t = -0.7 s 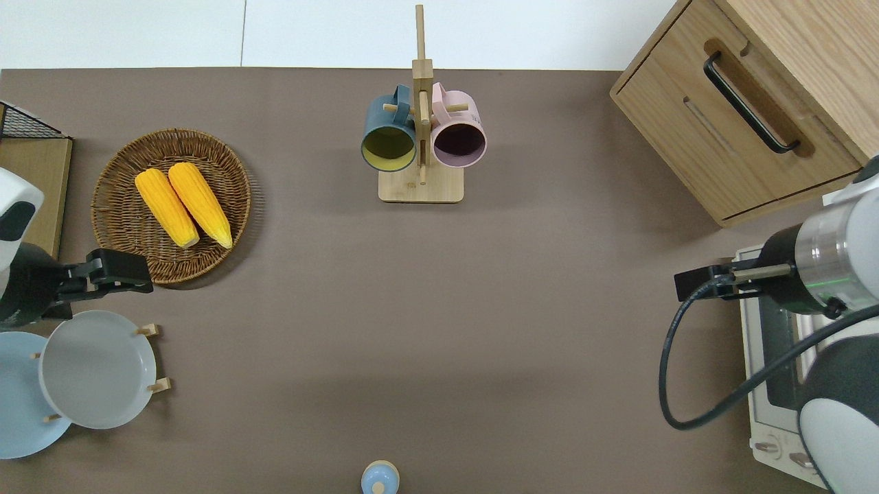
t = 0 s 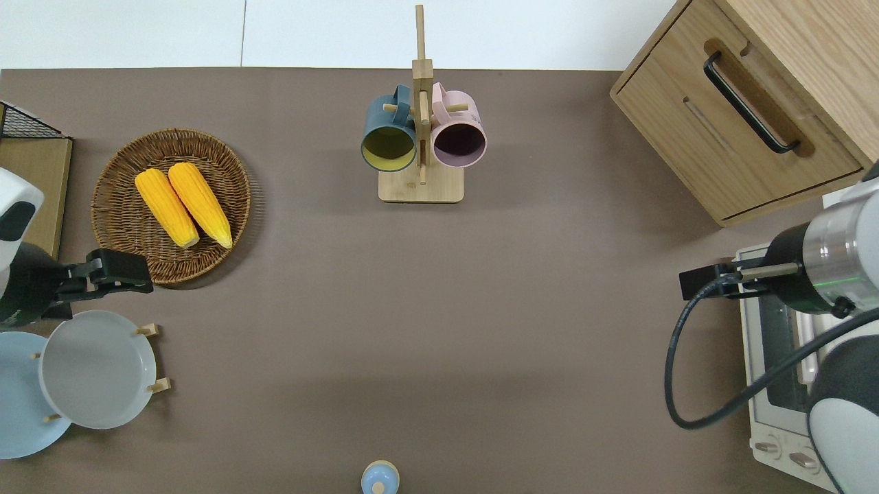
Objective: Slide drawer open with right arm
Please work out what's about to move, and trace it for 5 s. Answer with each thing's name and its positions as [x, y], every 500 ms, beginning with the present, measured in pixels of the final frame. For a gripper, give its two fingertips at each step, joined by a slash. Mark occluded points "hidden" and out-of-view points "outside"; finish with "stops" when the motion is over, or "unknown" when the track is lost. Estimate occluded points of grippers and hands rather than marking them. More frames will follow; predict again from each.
wooden drawer with black handle: [832, 41] [832, 41] [832, 41] [832, 41] [832, 41] [832, 41] [832, 41] [832, 41] [832, 41] [830, 42] [805, 61]
right gripper: [681, 274]/[684, 298] [683, 274]/[686, 297] [677, 276]/[681, 298] [704, 250]/[709, 268] [735, 205]/[742, 218] [706, 187]/[711, 197] [721, 152]/[725, 161] [754, 117]/[758, 125] [783, 91]/[788, 101] [762, 103]/[767, 112] [731, 126]/[736, 135]

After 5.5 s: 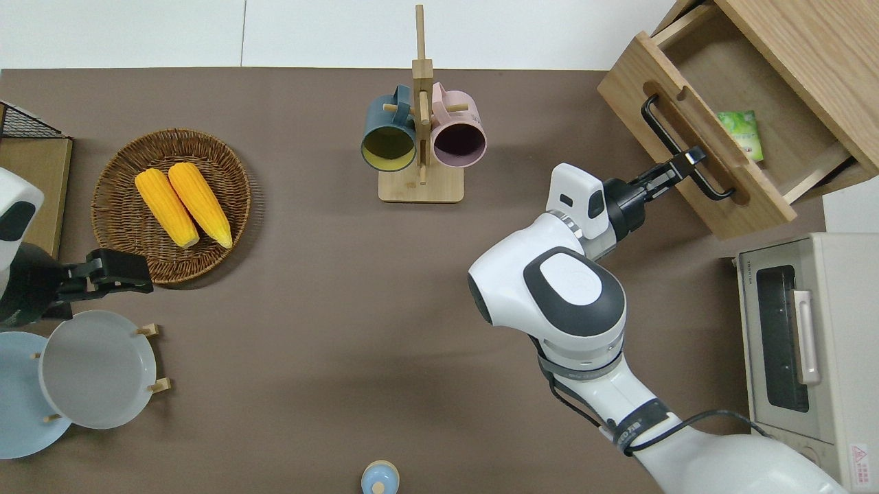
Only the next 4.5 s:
wooden drawer with black handle: [772, 86] [733, 117] [716, 133] [700, 147] [692, 153] stops
small green packet: [739, 136] [703, 164] [686, 179] [671, 194] [662, 200] stops
right gripper: [696, 152]/[702, 161] [655, 183]/[661, 193] [637, 201]/[643, 210] [621, 217]/[627, 227] [619, 230]/[624, 240] [612, 248]/[617, 259] [587, 276]/[593, 287] [589, 297]/[596, 319] [634, 297]/[638, 319] [600, 274]/[603, 296]

